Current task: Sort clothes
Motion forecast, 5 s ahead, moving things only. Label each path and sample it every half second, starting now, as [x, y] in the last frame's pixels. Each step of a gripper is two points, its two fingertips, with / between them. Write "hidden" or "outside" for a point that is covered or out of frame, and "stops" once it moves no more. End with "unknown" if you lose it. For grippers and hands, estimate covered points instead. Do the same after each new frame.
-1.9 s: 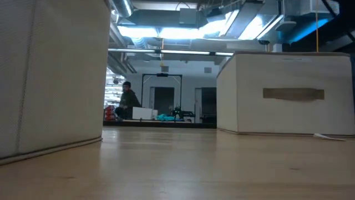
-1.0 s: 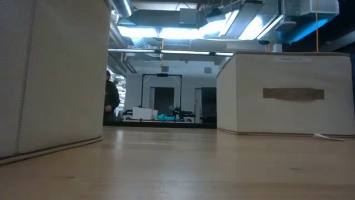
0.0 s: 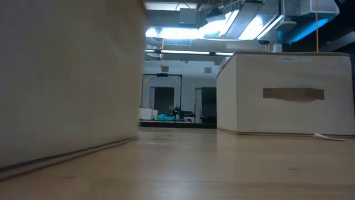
beige fabric storage bin: [55, 72] [109, 76] [160, 79] [176, 83] [165, 83] [144, 81] [122, 79] [103, 77] [86, 76] [69, 75] [69, 75]

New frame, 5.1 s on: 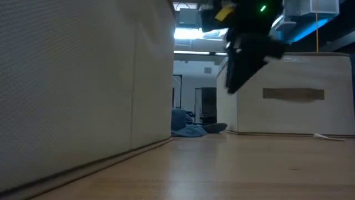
blue cloth garment: [180, 124] [183, 118] [186, 112] [185, 86] [179, 29] [171, 1] hidden hidden hidden hidden hidden
right gripper: [230, 94]/[226, 87] [214, 95]/[212, 90] [198, 96]/[198, 93] [188, 97]/[190, 95] outside outside outside outside outside [211, 37]/[206, 31] [200, 61]/[206, 60]

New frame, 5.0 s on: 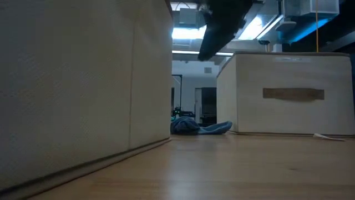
beige fabric storage bin: [68, 75] [67, 73] [67, 73] [67, 73] [65, 73] [60, 72] [55, 72] stops
blue sock: [196, 127] [196, 127] [197, 127] [197, 126] [186, 101] [156, 31] hidden hidden hidden hidden hidden
right gripper: [200, 61]/[206, 60] [188, 92]/[187, 89] [181, 120]/[181, 116] [181, 129]/[181, 125] [175, 96]/[177, 94] [153, 18]/[156, 17] outside outside outside outside [239, 6]/[241, 4]

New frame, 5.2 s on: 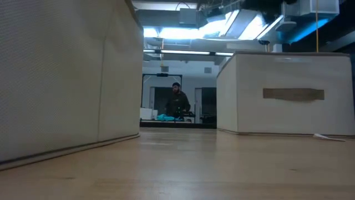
beige fabric storage bin: [54, 72] [54, 72] [54, 72] [53, 72] [52, 72] [52, 72] [38, 72] stops
right gripper: [239, 6]/[241, 4] [263, 16]/[264, 13] [266, 20]/[266, 17] [267, 18]/[268, 16] [268, 17]/[269, 14] [268, 17]/[269, 14] [268, 17]/[269, 14] [275, 31]/[275, 28] [282, 43]/[283, 40] [291, 47]/[291, 44] [291, 47]/[291, 44]

